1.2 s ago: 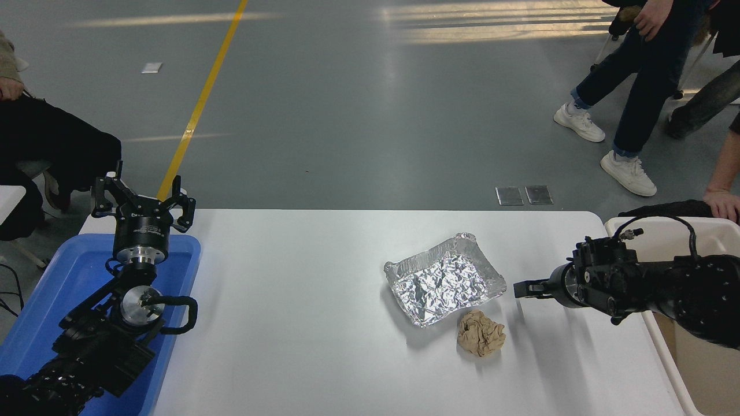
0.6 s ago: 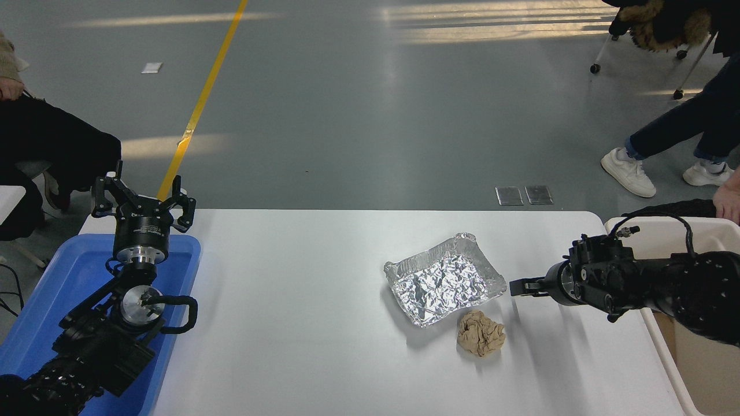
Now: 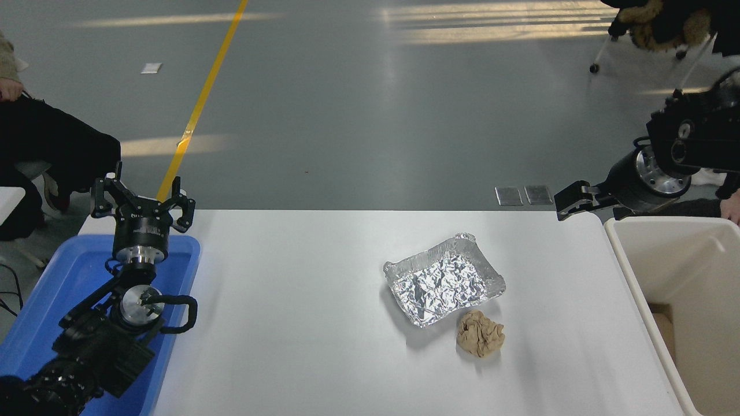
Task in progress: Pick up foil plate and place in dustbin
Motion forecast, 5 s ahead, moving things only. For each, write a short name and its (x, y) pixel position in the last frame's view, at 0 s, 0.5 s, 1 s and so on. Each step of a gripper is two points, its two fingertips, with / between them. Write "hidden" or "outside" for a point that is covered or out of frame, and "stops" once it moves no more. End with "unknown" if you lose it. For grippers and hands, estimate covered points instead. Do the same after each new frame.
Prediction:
aluminium foil tray: (445, 281) (445, 281) (445, 281) (445, 281) (445, 281) (445, 281) (443, 280) (434, 277) (479, 223) (514, 162) (640, 130)
robot's right gripper: (565, 220)/(617, 219) (534, 208)/(592, 202) (527, 234)/(588, 225) (484, 208)/(532, 193) (471, 231)/(511, 216) (465, 258)/(502, 246) (483, 265)/(483, 265) (481, 264)/(481, 264) (537, 200)/(537, 200) (579, 126)/(579, 126) (706, 101)/(706, 101)

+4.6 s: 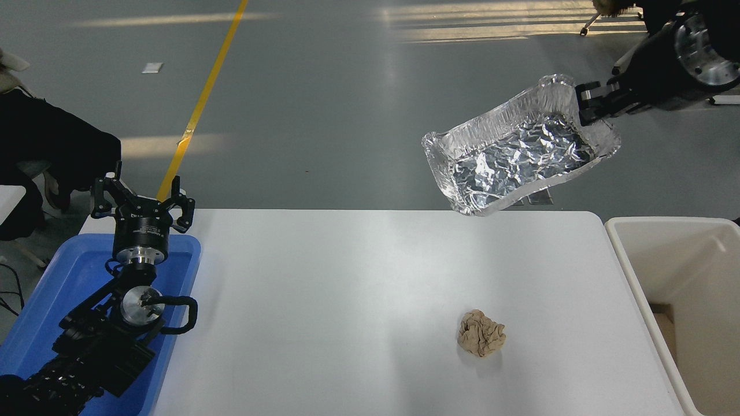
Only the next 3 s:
aluminium foil tray: (520, 148) (676, 125) (694, 206) (704, 283) (680, 355) hidden hidden
robot's right gripper: (589, 119)/(589, 119) outside outside outside outside (694, 221)/outside (538, 214)/(593, 214)

